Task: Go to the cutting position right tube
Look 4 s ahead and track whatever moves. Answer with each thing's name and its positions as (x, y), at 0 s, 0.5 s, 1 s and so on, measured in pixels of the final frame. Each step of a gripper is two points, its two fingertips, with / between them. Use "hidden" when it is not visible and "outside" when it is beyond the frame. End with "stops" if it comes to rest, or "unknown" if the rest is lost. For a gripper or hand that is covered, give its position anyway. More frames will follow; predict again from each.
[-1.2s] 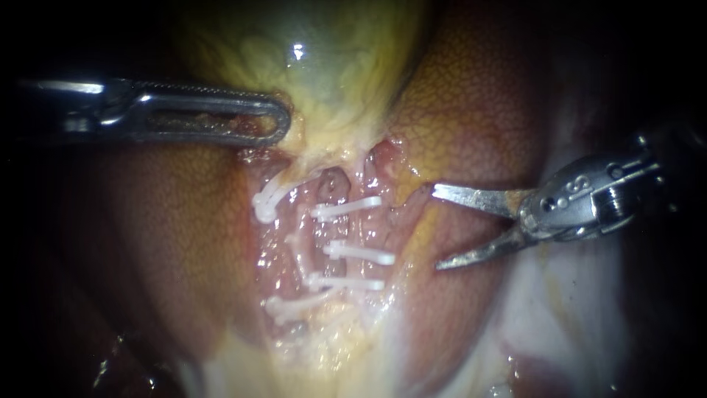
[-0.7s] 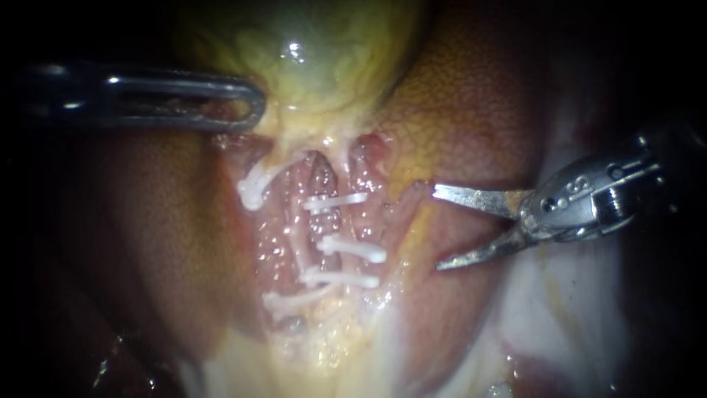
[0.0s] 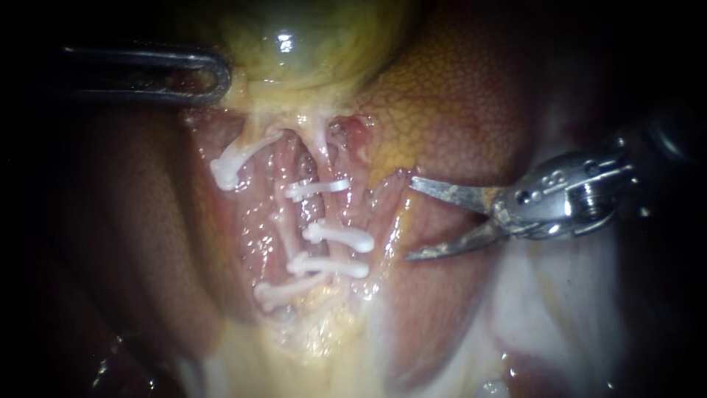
left gripper: (229, 84)/(225, 72) (232, 86)/(229, 74) (235, 88)/(231, 76) (236, 88)/(232, 76) (237, 89)/(234, 77) stops
right gripper: (410, 181)/(404, 256) (373, 187)/(363, 251) (349, 199)/(336, 251) (323, 206)/(322, 253) (287, 200)/(305, 248) (264, 203)/(290, 250) (249, 208)/(282, 255) (241, 215)/(282, 263) (241, 220)/(282, 269)

